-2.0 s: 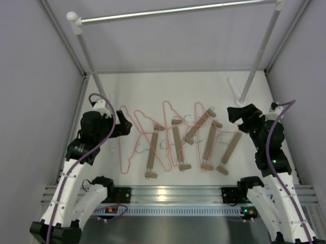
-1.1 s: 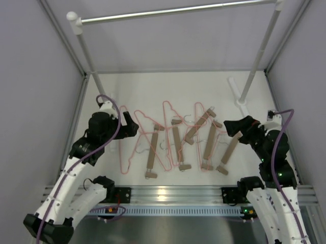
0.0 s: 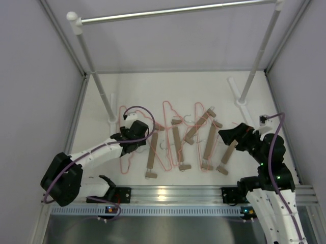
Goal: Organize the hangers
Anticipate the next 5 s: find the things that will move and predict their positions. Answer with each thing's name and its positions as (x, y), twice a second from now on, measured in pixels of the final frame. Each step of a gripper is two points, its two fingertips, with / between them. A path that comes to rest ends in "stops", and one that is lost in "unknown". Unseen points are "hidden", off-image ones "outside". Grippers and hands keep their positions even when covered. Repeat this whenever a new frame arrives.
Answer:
pink wire hanger: (131, 138) (131, 138) (131, 138) (132, 138) (137, 135) (148, 113) (145, 76) (147, 67) (150, 57) (146, 53) (145, 59)
white clothes rack: (178, 66) (178, 66) (178, 66) (169, 70) stops
robot's left gripper: (130, 140)/(141, 139) (133, 141)/(141, 140) (136, 139)/(141, 139) (140, 138)/(140, 138) (144, 134)/(144, 134) (151, 113)/(151, 113) (150, 71)/(150, 71) (156, 60)/(156, 60) (154, 52)/(154, 52) (148, 48)/(148, 48) (149, 53)/(149, 53)
robot's right gripper: (220, 131)/(234, 134) (220, 131)/(233, 135) (219, 133)/(233, 137) (219, 133)/(233, 137) (219, 133)/(233, 137) (220, 133)/(233, 137) (222, 126)/(236, 130) (224, 124)/(238, 127) (225, 123)/(239, 126) stops

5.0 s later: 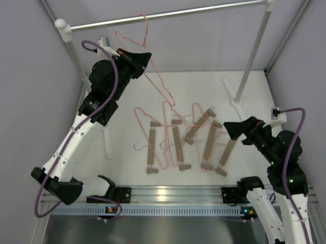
pink wire hanger: (145, 59) (156, 55) (146, 60) (155, 54) (149, 58) (150, 58) (152, 57) (153, 57) (150, 59) stops
pink wire hanger: (156, 134) (156, 134) (156, 134) (156, 134) (156, 134) (156, 134) (156, 134) (159, 130) (153, 123) (129, 115) (124, 102)
robot's left gripper: (149, 53)/(149, 53) (145, 59)/(148, 56) (144, 79)/(147, 77) (146, 126)/(149, 125) (159, 151)/(163, 151) (163, 149)/(168, 149) (164, 148)/(168, 148) (166, 147)/(166, 147) (163, 138)/(163, 138) (137, 130)/(137, 130) (134, 122)/(134, 122)
robot's right gripper: (225, 122)/(240, 125) (225, 123)/(239, 125) (226, 125)/(241, 128) (224, 128)/(238, 131) (223, 127)/(237, 131) (223, 127)/(237, 131) (223, 127)/(237, 131) (222, 127)/(237, 131) (222, 127)/(236, 131) (222, 126)/(236, 130) (221, 125)/(235, 128)

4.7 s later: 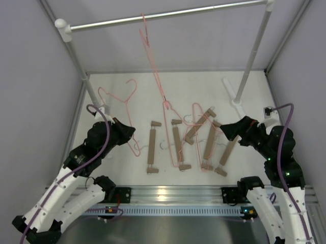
pink wire hanger: (121, 113) (128, 92) (137, 68) (133, 59) (131, 54) (132, 58) (141, 60) (142, 60) (143, 59) stops
robot's left gripper: (133, 129)/(133, 129) (139, 111)/(139, 111) (147, 89)/(147, 89) (143, 77)/(143, 77) (141, 70)/(141, 70) (144, 76)/(144, 76) (141, 79)/(142, 78) (136, 88)/(140, 88) (142, 127)/(147, 126) (170, 148)/(177, 149) (182, 139)/(188, 141)

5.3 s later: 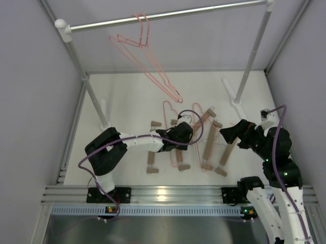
pink wire hanger: (178, 131) (180, 131) (177, 129) (152, 134) (130, 126) (134, 104) (137, 82) (139, 63) (140, 62) (143, 60) (137, 57)
robot's left gripper: (182, 143)/(187, 144) (184, 144)/(184, 144) (182, 138)/(182, 138) (156, 146)/(156, 146) (138, 139)/(138, 139) (144, 109)/(144, 109) (146, 89)/(146, 89) (151, 86)/(151, 86) (152, 83)/(152, 83) (153, 81)/(153, 81) (145, 74)/(145, 74)

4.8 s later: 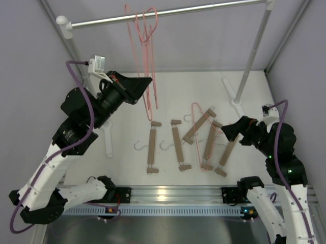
pink wire hanger: (142, 58) (133, 54) (131, 53) (134, 54) (134, 58) (134, 59) (136, 61) (143, 62) (140, 62) stops
robot's left gripper: (149, 77)/(149, 77) (143, 71)/(143, 71) (137, 68)/(137, 68) (139, 66)/(139, 66) (139, 69)/(139, 69) (140, 71)/(140, 71) (140, 72)/(140, 72) (139, 72)/(140, 71) (132, 82)/(134, 81) (130, 110)/(136, 106) (142, 137)/(151, 133)
robot's right gripper: (223, 127)/(239, 129) (223, 127)/(240, 129) (223, 127)/(240, 128) (224, 127)/(240, 129) (224, 127)/(240, 129) (224, 128)/(240, 129) (224, 128)/(240, 130) (224, 128)/(240, 130) (223, 131)/(239, 133) (222, 136)/(239, 141) (222, 136)/(238, 141)

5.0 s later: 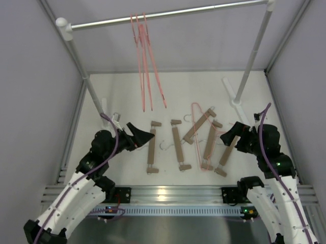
pink wire hanger: (207, 136) (207, 136) (207, 136) (207, 136) (207, 136) (207, 136) (206, 135) (205, 134) (199, 134) (197, 134) (197, 133)
robot's left gripper: (145, 139)/(154, 135) (175, 156)/(188, 158) (202, 153)/(212, 156) (207, 152)/(215, 155) (208, 151)/(213, 154) (207, 150)/(210, 152) (207, 151)/(209, 151) (204, 150)/(204, 150) (198, 149)/(198, 149) (196, 150)/(197, 151) (193, 151)/(196, 153)
robot's right gripper: (222, 136)/(238, 141) (222, 135)/(238, 141) (225, 132)/(242, 138) (231, 129)/(249, 135) (232, 130)/(250, 136) stops

